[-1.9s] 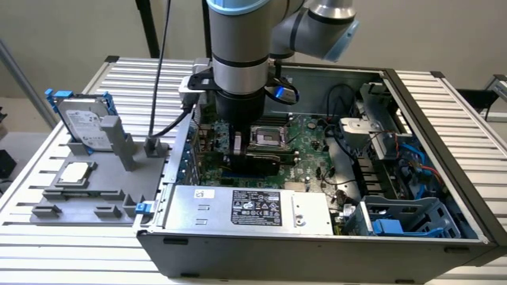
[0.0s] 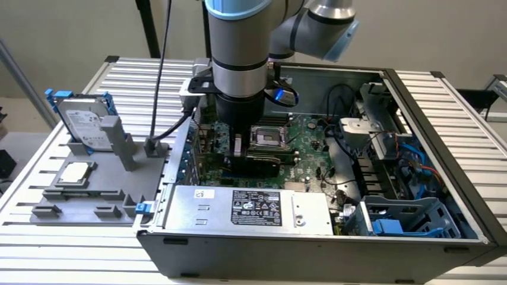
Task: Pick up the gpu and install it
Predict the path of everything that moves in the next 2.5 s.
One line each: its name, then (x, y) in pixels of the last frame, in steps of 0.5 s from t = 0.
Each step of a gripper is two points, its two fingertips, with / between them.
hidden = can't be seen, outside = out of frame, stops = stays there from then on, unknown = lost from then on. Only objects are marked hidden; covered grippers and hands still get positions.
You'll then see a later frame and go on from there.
gripper: (241, 161)/(241, 167) (242, 158)/(241, 169) (242, 152)/(241, 165) (242, 144)/(241, 157) (243, 139)/(242, 147) (242, 142)/(242, 143)

